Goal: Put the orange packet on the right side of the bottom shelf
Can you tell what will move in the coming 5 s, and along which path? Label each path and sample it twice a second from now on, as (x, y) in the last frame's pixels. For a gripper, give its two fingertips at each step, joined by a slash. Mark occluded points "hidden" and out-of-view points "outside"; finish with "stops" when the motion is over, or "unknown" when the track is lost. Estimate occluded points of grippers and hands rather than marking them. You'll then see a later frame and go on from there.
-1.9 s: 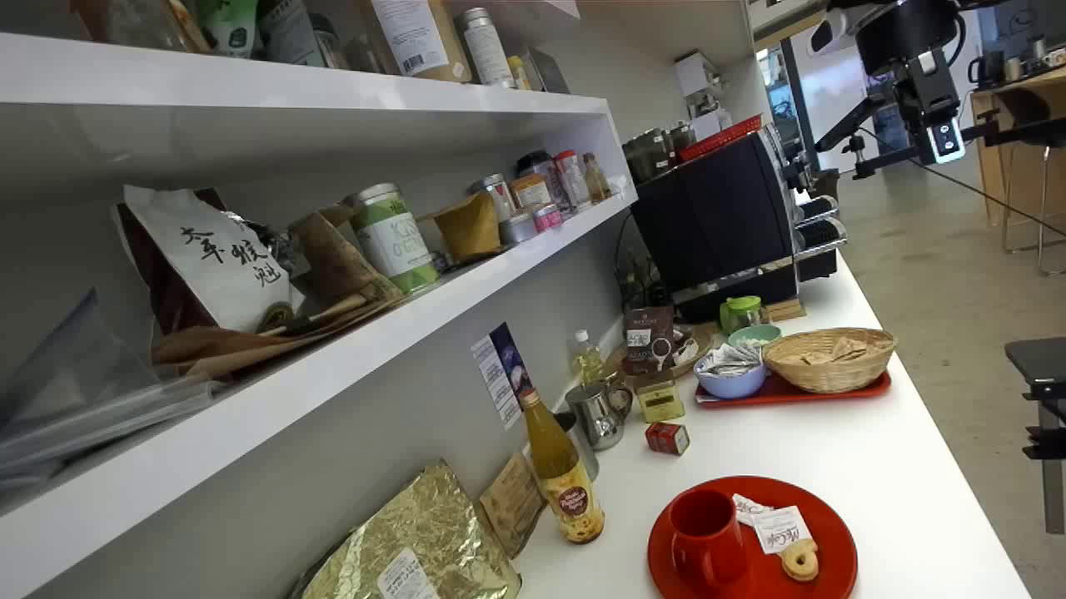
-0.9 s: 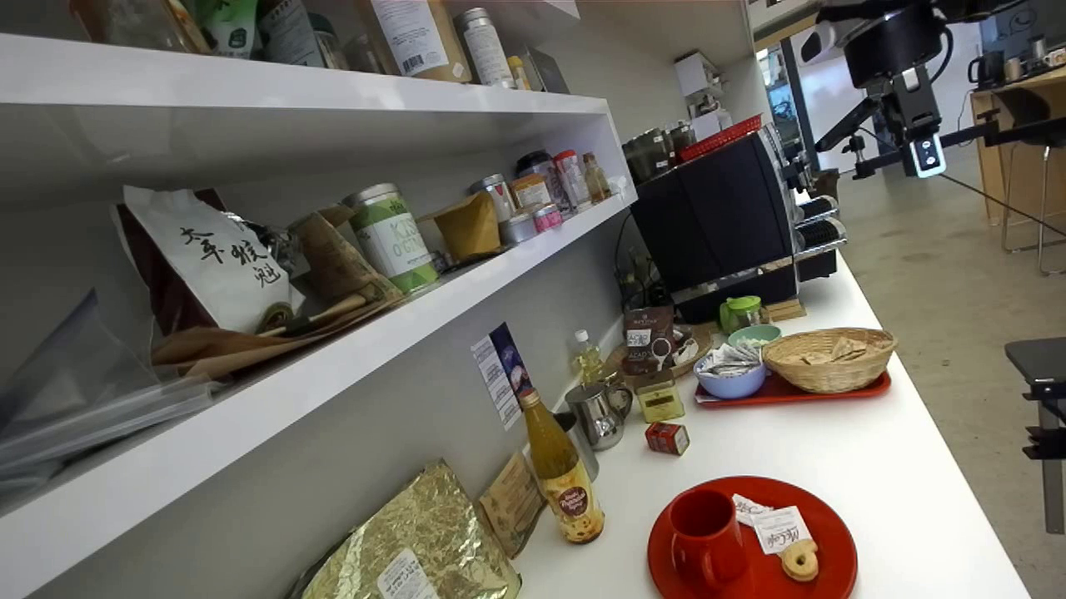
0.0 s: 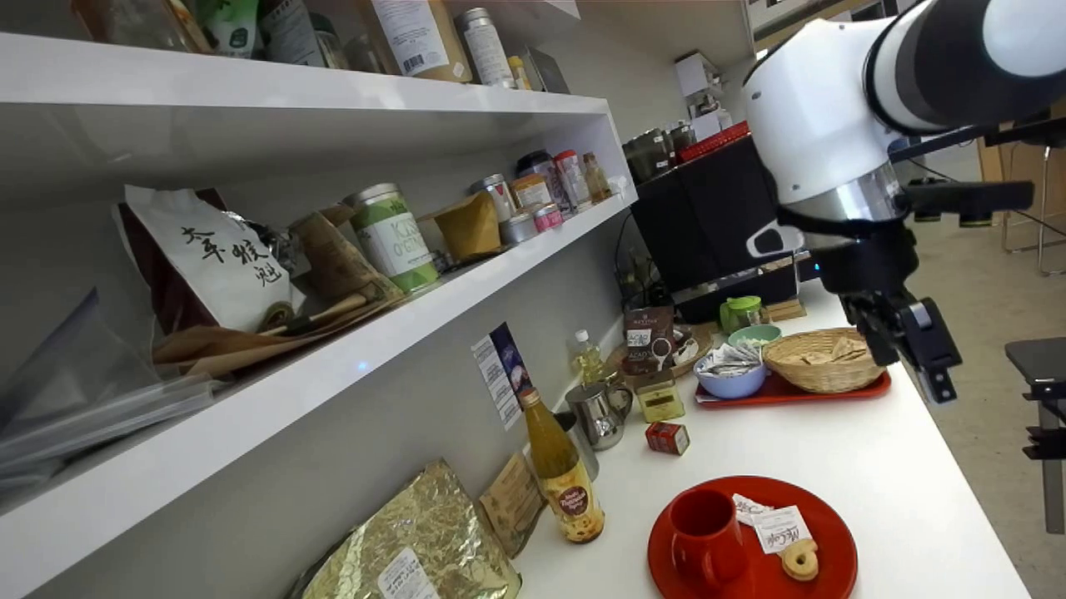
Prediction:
gripper: (886, 366)/(937, 403) (897, 490)/(972, 558) outside outside outside outside outside outside outside outside outside

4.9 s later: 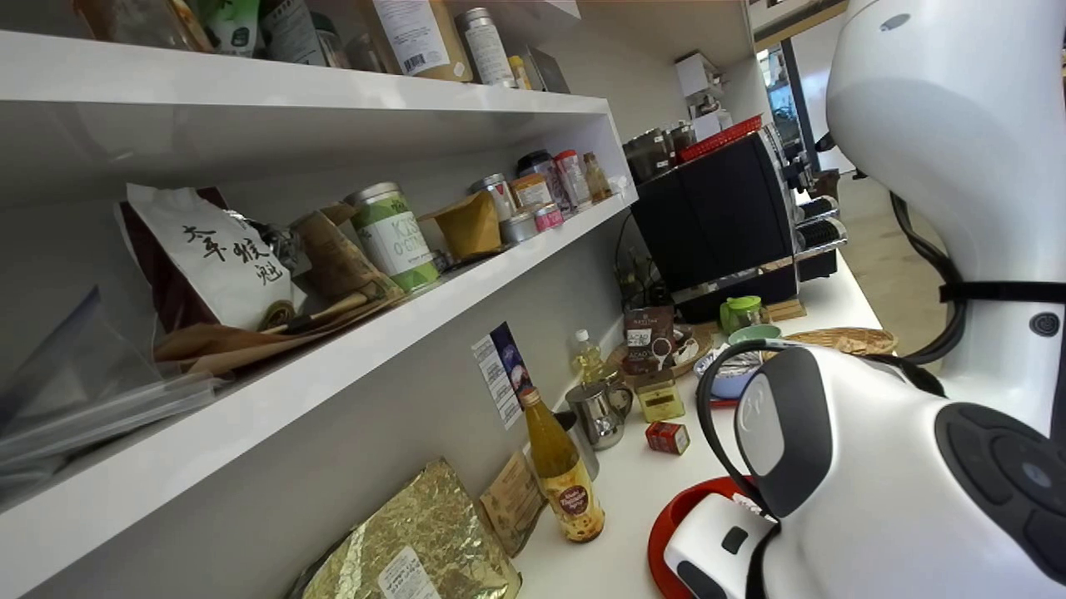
orange Tim Hortons packet: hidden (600, 597) (597, 589) (593, 572) (612, 500) (639, 361) (682, 277) (724, 204) (744, 178) (706, 160) (655, 151)
gripper: outside outside outside (623, 584)/(623, 585) (649, 511)/(649, 512) (663, 353)/(663, 353) (691, 239)/(691, 239) (749, 194)/(749, 194) (766, 158)/(766, 158) (721, 145)/(721, 145) (670, 138)/(670, 138)

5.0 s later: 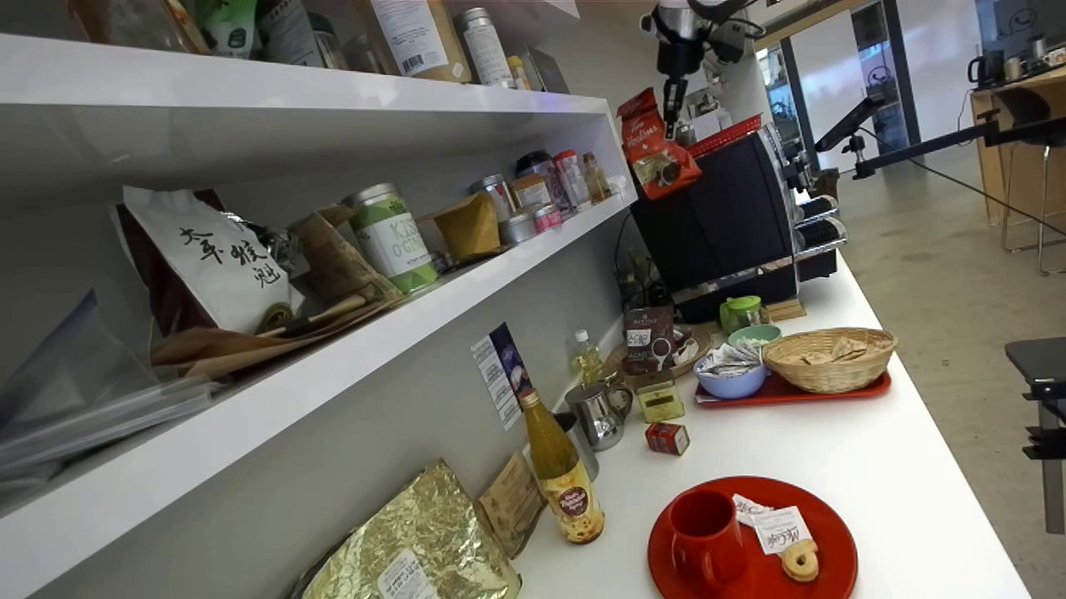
orange Tim Hortons packet: (655, 151) (634, 153) (614, 155) (592, 156) (585, 160) (585, 164) (579, 167) stops
gripper: (670, 138)/(670, 138) (632, 147)/(632, 147) (610, 147)/(609, 148) (602, 144)/(602, 144) (594, 137)/(594, 137) (597, 151)/(597, 152) (594, 157)/(594, 157) (583, 163)/(583, 163) (581, 162)/(581, 162) (589, 157)/(581, 167) (605, 148)/(590, 166)

